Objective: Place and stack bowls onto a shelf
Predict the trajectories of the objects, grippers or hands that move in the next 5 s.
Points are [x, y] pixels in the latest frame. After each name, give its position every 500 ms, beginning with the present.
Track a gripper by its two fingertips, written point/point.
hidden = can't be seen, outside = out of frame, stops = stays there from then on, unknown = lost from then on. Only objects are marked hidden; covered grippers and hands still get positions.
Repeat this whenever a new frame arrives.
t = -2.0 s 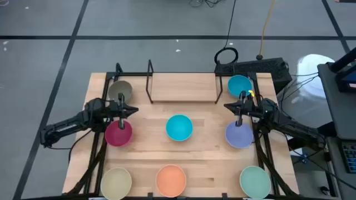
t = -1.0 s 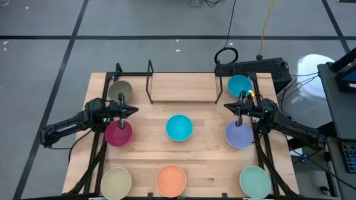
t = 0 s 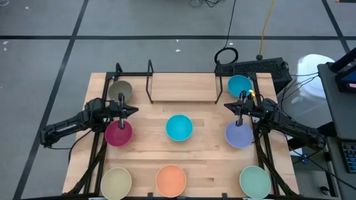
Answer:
robot's right gripper: [223, 106]/[223, 106] [224, 106]/[224, 106] [225, 104]/[225, 104] [226, 100]/[226, 100] [234, 91]/[234, 91] [234, 90]/[234, 90] [235, 88]/[237, 85] [239, 91]/[242, 88] [240, 112]/[240, 108] [238, 116]/[238, 112] [236, 120]/[236, 116]

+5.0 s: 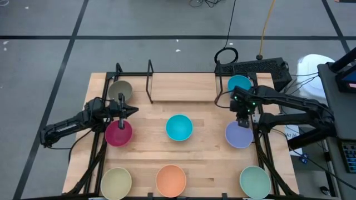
lavender bowl: [239, 134] [239, 134] [239, 134] [234, 132] [228, 129] [224, 122] [215, 106] [206, 90] [202, 83] stops
robot's right gripper: [236, 120]/[236, 116] [235, 121]/[236, 117] [235, 122]/[236, 119] [232, 123]/[233, 120] [230, 120]/[230, 120] [220, 108]/[220, 108] [200, 75]/[200, 75] [199, 68]/[199, 68] [205, 74]/[205, 74] [205, 78]/[205, 78] [204, 80]/[204, 77]

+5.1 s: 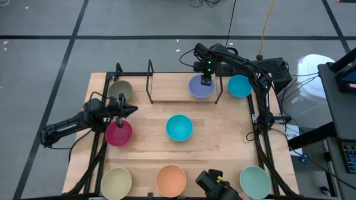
turquoise bowl: [179, 128] [179, 128] [179, 128] [179, 128] [179, 128] [179, 128] [179, 128] [179, 128] [179, 128] [176, 123] [175, 110]
robot's left gripper: [138, 108]/[138, 109] [136, 106]/[136, 107] [132, 97]/[132, 98] [135, 96]/[135, 96] [146, 108]/[148, 109] [155, 127]/[154, 131] [165, 131]/[163, 136] [170, 135]/[168, 139] [172, 135]/[169, 139] [171, 135]/[171, 136] [177, 124]/[177, 124]
robot's right gripper: [204, 80]/[205, 77] [204, 74]/[205, 70] [209, 69]/[210, 64] [219, 66]/[220, 61] [226, 63]/[228, 57] [238, 62]/[240, 56] [244, 62]/[246, 56] stops

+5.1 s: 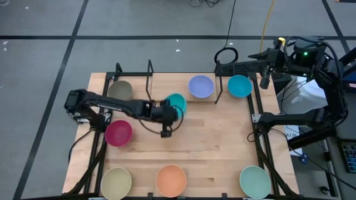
turquoise bowl: [175, 107] [164, 83] [162, 81] [167, 84] stops
robot's left gripper: [177, 118]/[177, 118] [169, 92]/[169, 92] [169, 91]/[169, 91] [173, 95]/[174, 96] [173, 90]/[175, 92] [163, 100]/[164, 104] [156, 134]/[156, 137] [158, 158]/[158, 162] [166, 168]/[167, 172] [166, 167]/[167, 171] [167, 164]/[168, 168]
robot's right gripper: [245, 64]/[247, 57] [245, 64]/[247, 57] [245, 64]/[247, 57] [245, 64]/[247, 57] [245, 64]/[247, 57] [248, 77]/[249, 71] [243, 94]/[243, 88] [234, 102]/[233, 97] [229, 103]/[228, 98] stops

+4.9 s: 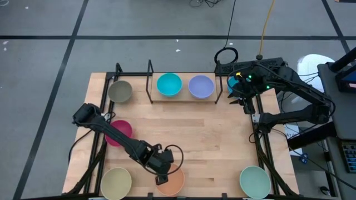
orange bowl: [170, 179] [170, 179] [170, 179] [170, 179] [171, 176] [170, 158] [168, 120] [166, 82] [167, 76] [168, 77] [169, 80]
robot's left gripper: [167, 166]/[168, 170] [164, 161]/[165, 165] [164, 161]/[165, 165] [164, 162]/[164, 166] [165, 161]/[166, 164] [165, 150]/[165, 150] [164, 110]/[164, 110] [159, 73]/[159, 73] [159, 63]/[159, 63] [162, 70]/[162, 70] [163, 74]/[164, 74]
robot's right gripper: [229, 103]/[228, 98] [229, 103]/[228, 98] [229, 103]/[228, 98] [230, 103]/[228, 98] [230, 103]/[228, 98] [230, 102]/[228, 97] [230, 96]/[229, 91] [224, 91]/[224, 85] [221, 87]/[221, 82] stops

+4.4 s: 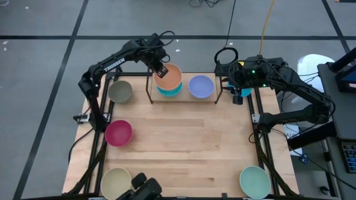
mint green bowl: [255, 182] [255, 182] [255, 182] [255, 182] [255, 182] [255, 182] [255, 182] [255, 182] [252, 180] [245, 175] [236, 172]
robot's left gripper: [162, 69]/[162, 69] [163, 73]/[163, 74] [165, 70]/[166, 73] [160, 61]/[162, 64] [156, 61]/[158, 64] [154, 64]/[155, 68] stops
robot's right gripper: [221, 87]/[221, 81] [221, 87]/[221, 81] [220, 86]/[220, 81] [226, 89]/[227, 84] [240, 115]/[239, 110] [245, 138]/[245, 134] [247, 161]/[246, 157] [251, 167]/[250, 163] [249, 170]/[249, 166] [247, 170]/[247, 170] [236, 167]/[236, 167]

